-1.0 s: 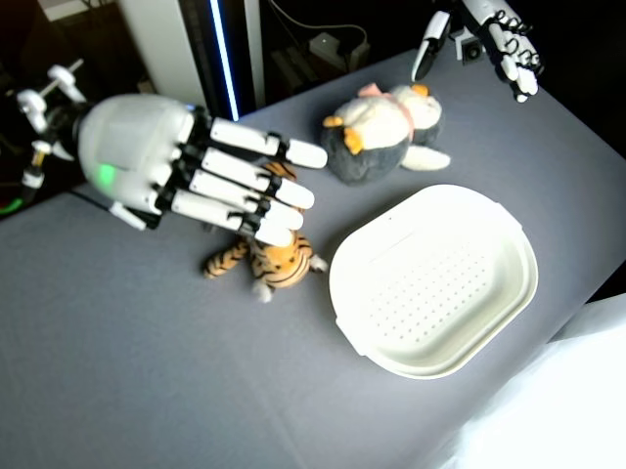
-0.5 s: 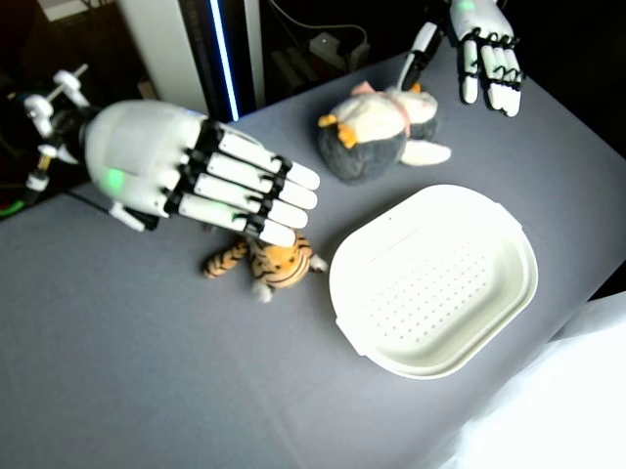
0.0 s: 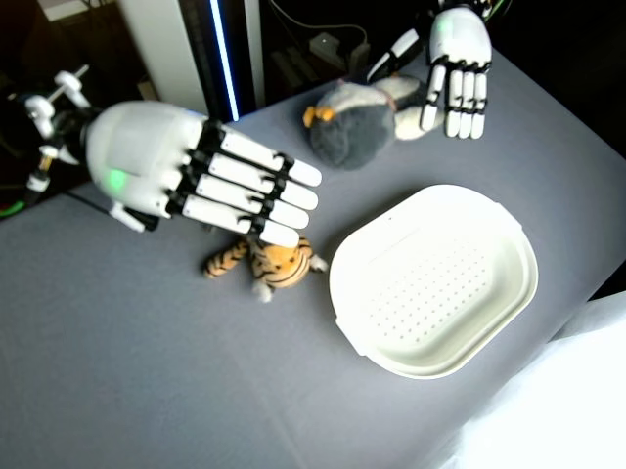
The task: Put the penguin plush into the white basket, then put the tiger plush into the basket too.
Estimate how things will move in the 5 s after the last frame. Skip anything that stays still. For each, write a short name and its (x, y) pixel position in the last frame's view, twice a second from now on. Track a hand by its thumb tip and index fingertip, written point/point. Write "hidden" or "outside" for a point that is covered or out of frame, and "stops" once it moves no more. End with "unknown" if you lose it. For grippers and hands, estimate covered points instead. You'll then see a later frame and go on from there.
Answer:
grey and white penguin plush: (370, 119) (365, 107) (407, 128) (462, 156) (468, 186) (477, 209) stops
left robot hand: (265, 167)/(321, 179) (265, 169)/(321, 182) (264, 171)/(320, 185) (262, 173)/(319, 189) (263, 171)/(321, 186) (262, 173)/(318, 189) (270, 100)/(318, 110) (256, 141)/(299, 141) (253, 168)/(297, 171) (253, 183)/(289, 193) (257, 195)/(282, 205)
right robot hand: (369, 80)/(425, 130) (375, 77)/(396, 141) (410, 95)/(439, 157) (452, 119)/(499, 174) (458, 149)/(513, 202) (452, 152)/(570, 174) (427, 109)/(531, 97) (415, 95)/(514, 85) (413, 93)/(513, 86) (413, 92)/(515, 84) (414, 90)/(516, 80)

